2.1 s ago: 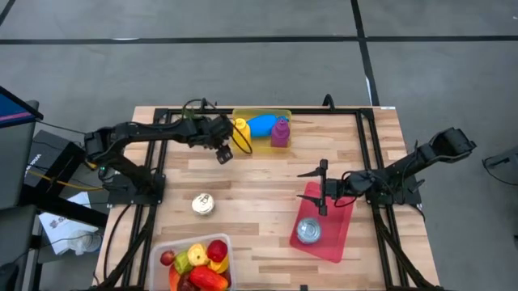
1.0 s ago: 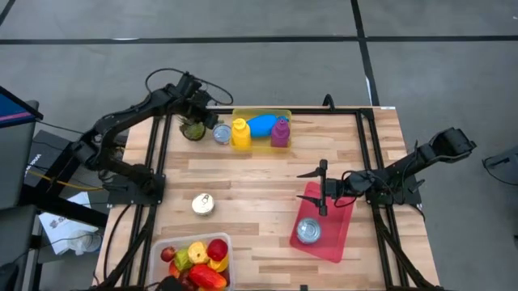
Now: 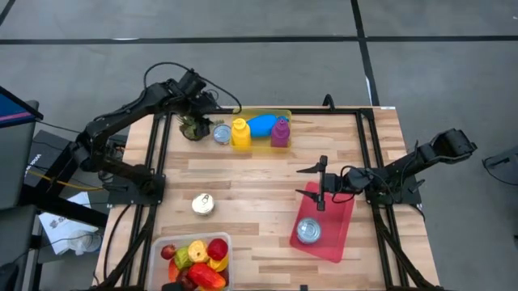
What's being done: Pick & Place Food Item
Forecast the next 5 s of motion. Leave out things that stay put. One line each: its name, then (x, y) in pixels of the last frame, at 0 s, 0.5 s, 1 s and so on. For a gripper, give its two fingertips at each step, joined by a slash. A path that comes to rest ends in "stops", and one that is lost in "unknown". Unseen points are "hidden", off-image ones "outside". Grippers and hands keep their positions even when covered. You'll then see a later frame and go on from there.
robot's left gripper: (211, 115)/(213, 124) (218, 120)/(220, 132) (229, 126)/(234, 136) (222, 123)/(224, 125) (221, 129)/(221, 129) (224, 130)/(224, 130) (224, 127)/(224, 127) (237, 132)/(237, 132) (237, 135)/(237, 135) (218, 137)/(219, 138) (213, 139)/(216, 150)
robot's right gripper: (295, 189)/(296, 172) (294, 188)/(296, 171) (294, 189)/(296, 172) (295, 190)/(296, 173) (295, 190)/(296, 173) (295, 190)/(296, 173) (295, 190)/(296, 173) (294, 187)/(296, 170) (279, 173)/(281, 158) (241, 147)/(245, 133) (240, 139)/(243, 125)

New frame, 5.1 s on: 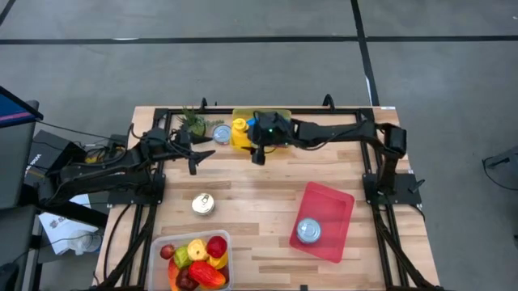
purple squeeze bottle: hidden (280, 133) (282, 129) (282, 115) (278, 127) hidden (278, 134) stops
robot's left gripper: (213, 139)/(216, 150) (213, 140)/(216, 150) (213, 140)/(215, 148) (213, 140)/(215, 148) (213, 140)/(215, 148) (213, 140)/(215, 148) (217, 141)/(220, 149) (210, 132)/(215, 140) (211, 135)/(216, 143) (219, 127)/(224, 135) (214, 124)/(217, 128)
robot's right gripper: (242, 144)/(245, 130) (243, 156)/(243, 142) (259, 158)/(260, 146) (263, 156)/(264, 146) (260, 152)/(261, 143) (258, 137)/(260, 128) (249, 150)/(248, 143) (230, 147)/(228, 138) (217, 107)/(217, 99) (226, 110)/(226, 103) (241, 115)/(240, 109)

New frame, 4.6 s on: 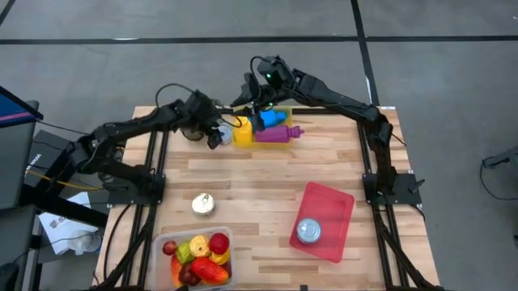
robot's left gripper: (219, 127)/(224, 135) (216, 123)/(217, 126) (223, 129)/(223, 129) (234, 130)/(234, 130) (238, 118)/(239, 118) (227, 125)/(227, 125) (225, 129)/(225, 129) (206, 128)/(206, 128) (225, 140)/(225, 140) (245, 133)/(245, 133) (218, 141)/(218, 141)
robot's right gripper: (231, 114)/(230, 107) (243, 114)/(242, 107) (245, 115)/(244, 108) (248, 117)/(247, 111) (245, 121)/(245, 114) (250, 124)/(250, 119) (265, 126)/(266, 121) (267, 129)/(267, 125) (266, 129)/(267, 124) (273, 132)/(274, 127) (275, 139)/(276, 134)

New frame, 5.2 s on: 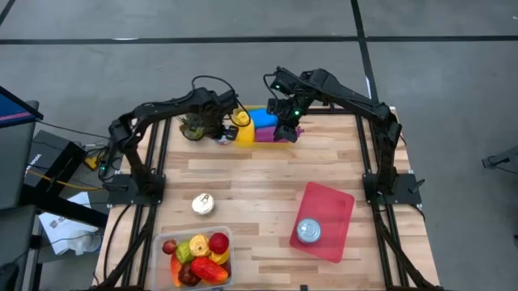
robot's left gripper: (217, 140)/(217, 140) (218, 146)/(218, 146) (219, 137)/(219, 137) (221, 144)/(221, 144) (221, 158)/(221, 158) (214, 165)/(214, 165) (214, 168)/(214, 168) (210, 171)/(210, 171) (213, 170)/(213, 170) (228, 156)/(228, 156) (226, 143)/(226, 143)
robot's right gripper: (275, 140)/(275, 136) (274, 140)/(274, 135) (277, 145)/(277, 141) (256, 156)/(256, 151) (249, 177)/(249, 174) (233, 173)/(227, 170) (202, 166)/(198, 160) (189, 138)/(188, 130) (240, 132)/(243, 125) (279, 154)/(281, 149) (285, 160)/(287, 155)

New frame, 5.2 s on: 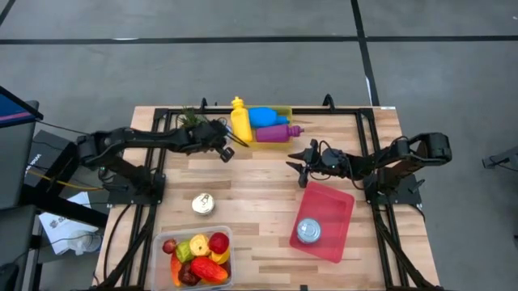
small blue-silver tin can: (222, 134) (222, 135) (223, 137) (222, 149) (223, 151) (225, 154) (231, 162) (250, 173) (254, 175) stops
robot's left gripper: (226, 140)/(226, 140) (222, 138)/(222, 138) (217, 140)/(217, 140) (218, 154)/(218, 154) (218, 152)/(218, 152) (221, 160)/(221, 160) (233, 169)/(233, 169) (253, 180)/(253, 180) (273, 179)/(273, 179) (243, 171)/(243, 171) (217, 171)/(217, 172)
robot's right gripper: (285, 161)/(287, 155) (286, 162)/(288, 156) (285, 162)/(287, 157) (285, 162)/(287, 157) (285, 162)/(287, 157) (285, 162)/(287, 157) (285, 164)/(287, 158) (286, 165)/(287, 159) (284, 167)/(285, 161) (283, 166)/(284, 161) (268, 180)/(269, 167)

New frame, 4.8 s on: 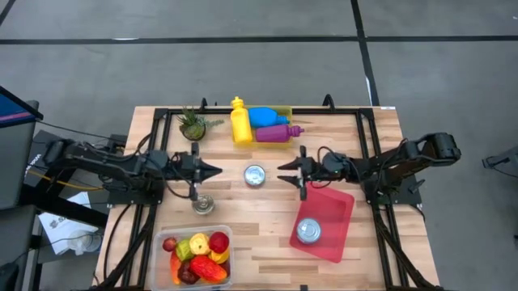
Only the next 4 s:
small blue-silver tin can: (254, 175) (254, 175) (252, 173) (252, 172) (252, 171) (252, 170) (256, 175) (278, 184) (304, 213)
robot's left gripper: (223, 170)/(223, 171) (216, 171)/(216, 177) stops
robot's right gripper: (277, 176)/(278, 168) (264, 187)/(262, 170) (261, 191)/(258, 183) (262, 184)/(260, 177) (259, 182)/(257, 175) (257, 179)/(257, 179) (259, 184)/(259, 184) (278, 194)/(278, 194) (303, 222)/(303, 222)

